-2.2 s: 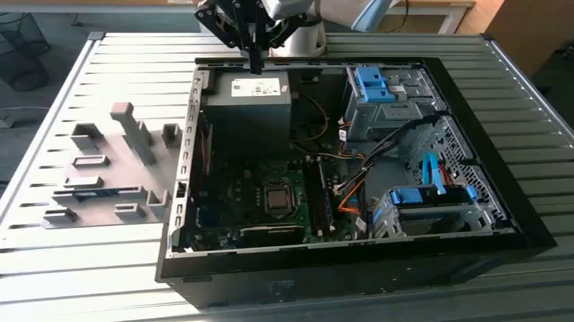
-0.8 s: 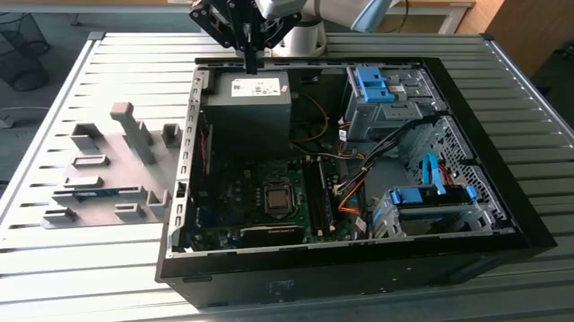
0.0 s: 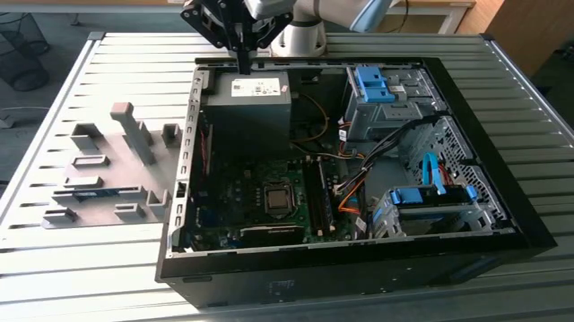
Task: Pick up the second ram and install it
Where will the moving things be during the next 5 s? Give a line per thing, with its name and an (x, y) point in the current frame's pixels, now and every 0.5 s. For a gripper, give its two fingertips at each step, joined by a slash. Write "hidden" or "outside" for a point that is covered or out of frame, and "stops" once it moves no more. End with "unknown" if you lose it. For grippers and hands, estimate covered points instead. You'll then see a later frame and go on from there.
gripper: (246, 74)/(245, 74) (240, 74)/(239, 74) (233, 74)/(233, 74) (228, 74)/(227, 74) (223, 74)/(223, 74) (220, 75)/(219, 75) (217, 75)/(216, 75) (213, 75)/(213, 75) (209, 75)/(209, 75) (206, 75)/(205, 75) (202, 75)/(202, 75)

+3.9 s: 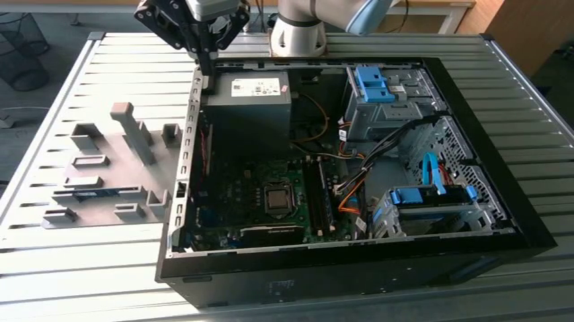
gripper: (210, 75)/(209, 75) (206, 75)/(206, 75) (203, 75)/(203, 75) (200, 76)/(199, 76) (197, 76)/(196, 76) (193, 76)/(193, 76) (190, 76)/(190, 76) (187, 76)/(187, 76) (184, 76)/(183, 76) (181, 76)/(180, 76) (178, 76)/(178, 76)

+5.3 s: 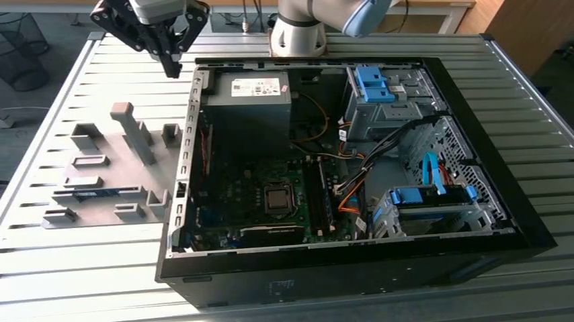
gripper: (176, 77)/(176, 76) (173, 77)/(173, 77) (171, 77)/(170, 77) (168, 77)/(168, 77) (165, 77)/(165, 77) (162, 77)/(162, 77) (159, 77)/(159, 77) (156, 77)/(155, 77) (152, 77)/(152, 77) (149, 78)/(149, 78) (146, 78)/(146, 78)

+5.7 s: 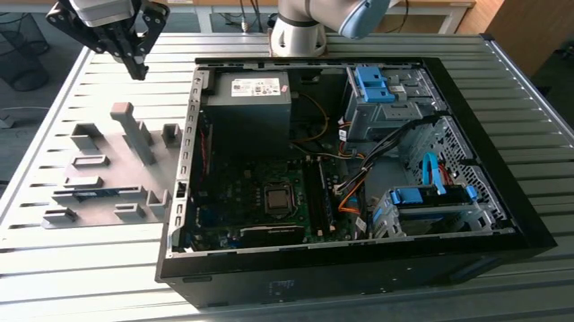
gripper: (143, 78)/(142, 78) (138, 78)/(138, 78) (131, 78)/(130, 78) (123, 82)/(123, 82) (114, 90)/(114, 90) (109, 94)/(108, 94) (108, 94)/(107, 94) (107, 94)/(107, 94) (106, 94)/(105, 94) (102, 94)/(101, 94) (100, 94)/(100, 94)

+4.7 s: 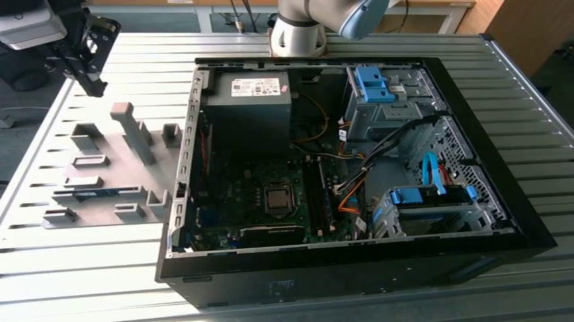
gripper: (101, 94)/(100, 94) (98, 94)/(98, 94) (91, 94)/(90, 94) (80, 95)/(79, 95) (68, 95)/(67, 95) (66, 95)/(66, 95) (62, 96)/(62, 96) (49, 97)/(48, 97) (43, 97)/(43, 97) stops

